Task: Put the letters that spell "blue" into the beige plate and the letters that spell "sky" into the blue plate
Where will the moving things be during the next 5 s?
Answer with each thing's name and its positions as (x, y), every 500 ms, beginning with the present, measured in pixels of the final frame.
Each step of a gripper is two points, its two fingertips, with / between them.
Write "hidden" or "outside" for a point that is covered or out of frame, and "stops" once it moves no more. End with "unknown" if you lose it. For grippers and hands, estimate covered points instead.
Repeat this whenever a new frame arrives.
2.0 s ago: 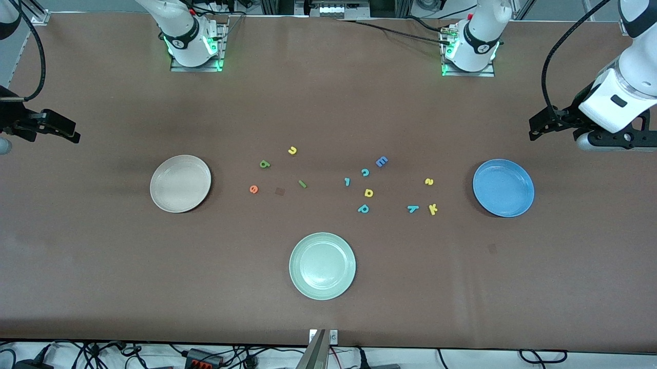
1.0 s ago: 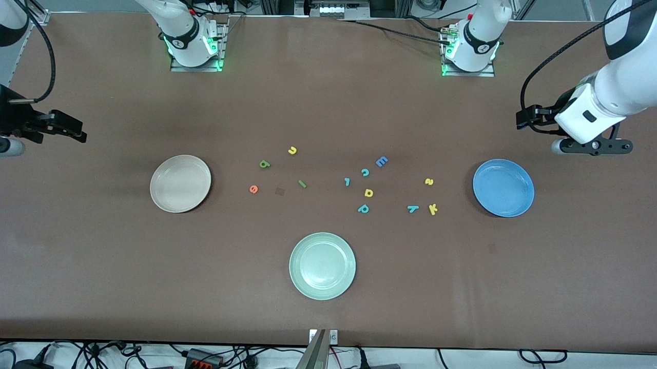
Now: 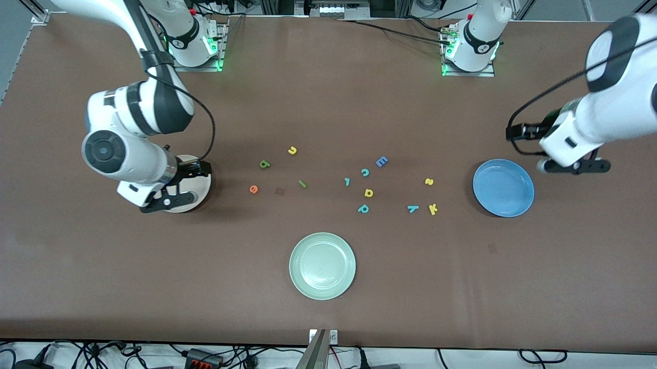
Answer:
green letter b: (265, 164) hidden hidden hidden hidden hidden hidden (193, 179) hidden (193, 179) (193, 179)
yellow letter k: (433, 209) hidden hidden hidden hidden hidden hidden hidden hidden (487, 194) (487, 194)
robot's left gripper: (509, 137)/(545, 136) (470, 179)/(501, 178) (435, 208)/(461, 205) (425, 209)/(449, 206) (432, 209)/(439, 208) (451, 198)/(458, 197) (488, 186)/(495, 185) (479, 190)/(496, 187) (441, 180)/(467, 179) (420, 175)/(446, 178) (429, 179)/(444, 181)
robot's right gripper: (173, 181)/(204, 174) (214, 175)/(241, 165) (249, 172)/(273, 159) (254, 170)/(269, 161) (258, 168)/(265, 164) (252, 176)/(259, 172) (193, 186)/(201, 184) (176, 183)/(190, 181) (187, 195)/(215, 188) (236, 194)/(261, 182) (248, 194)/(262, 186)

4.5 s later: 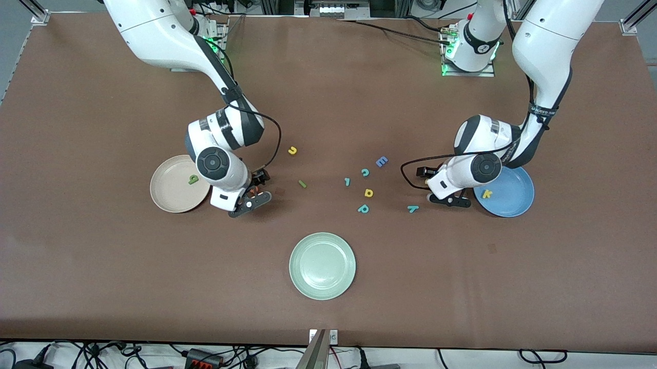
orange letter e: (254, 189) (254, 189) (254, 189) (254, 189) (254, 189) hidden hidden hidden (168, 188) stops
robot's left gripper: (421, 175)/(446, 178) (429, 179)/(444, 181) (429, 179)/(444, 182) (430, 179)/(445, 182) (426, 180)/(440, 182) (430, 181)/(437, 182) (430, 181)/(437, 182) (456, 182)/(464, 183) (492, 187)/(501, 188) (468, 185)/(494, 193) (437, 190)/(464, 202)
robot's right gripper: (238, 194)/(261, 183) (248, 194)/(262, 186) (249, 194)/(260, 187) (249, 193)/(259, 188) (250, 193)/(257, 190) (191, 195)/(199, 193) (168, 182)/(176, 181) (169, 189)/(194, 184) (243, 191)/(269, 177) (282, 192)/(298, 182) (297, 186)/(312, 177)

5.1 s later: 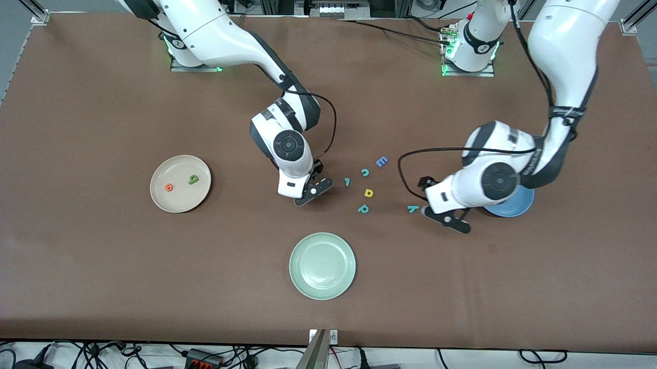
robot's left gripper: (423, 188)/(449, 201) (417, 191)/(438, 209) (412, 190)/(427, 206) (409, 197)/(422, 213) (410, 200)/(421, 214) (414, 206)/(417, 210) (415, 206)/(417, 209) (413, 205)/(415, 207) (416, 206)/(418, 209) (477, 207)/(479, 210) (496, 208)/(498, 211)
robot's right gripper: (297, 187)/(311, 178) (299, 188)/(309, 182) (301, 187)/(304, 185) (296, 193)/(299, 192) (219, 197)/(222, 197) (180, 187)/(183, 187) (171, 184)/(186, 184) (231, 176)/(258, 172) (280, 160)/(304, 151) (288, 156)/(307, 149) (288, 153)/(303, 146)

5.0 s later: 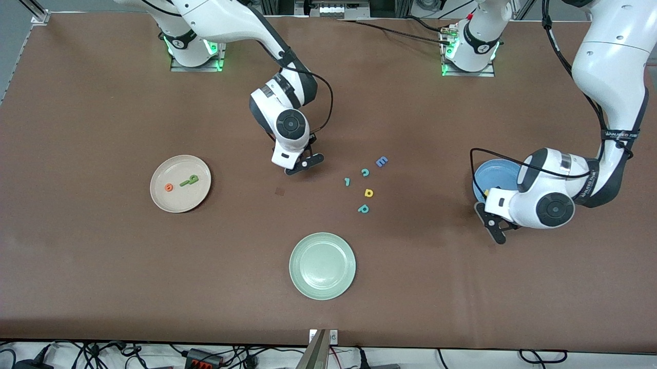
robot's left gripper: (495, 206)/(497, 209) (497, 182)/(499, 184) (497, 176)/(505, 188) (473, 175)/(501, 194) (506, 179)/(545, 192) (540, 164)/(582, 170) (546, 156)/(587, 156) (541, 144)/(583, 145) (537, 146)/(578, 148) (536, 151)/(577, 153) (539, 153)/(580, 155)
robot's right gripper: (287, 152)/(302, 146) (287, 154)/(302, 146) (286, 156)/(300, 147) (289, 154)/(302, 145) (289, 153)/(301, 143) (288, 153)/(300, 144) (288, 151)/(294, 147) (286, 161)/(292, 157) (228, 193)/(235, 191) (175, 179)/(183, 178) (163, 176)/(182, 176)

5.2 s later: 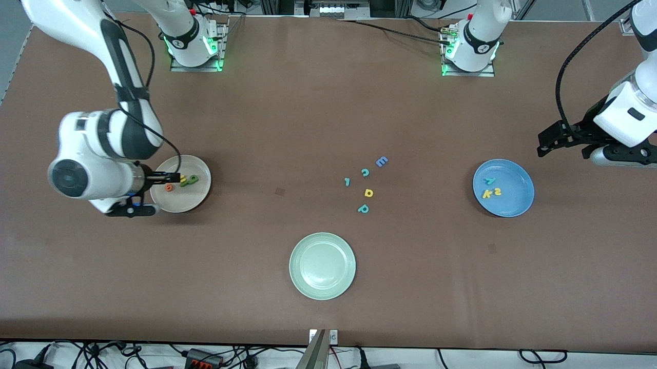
robot's right gripper: (146, 179)/(174, 179) (89, 184)/(126, 184) (27, 166)/(67, 171) (14, 152)/(56, 157) (30, 139)/(70, 141) (35, 137)/(75, 138) (35, 137)/(76, 138) (41, 140)/(81, 140) (38, 138)/(78, 138) stops

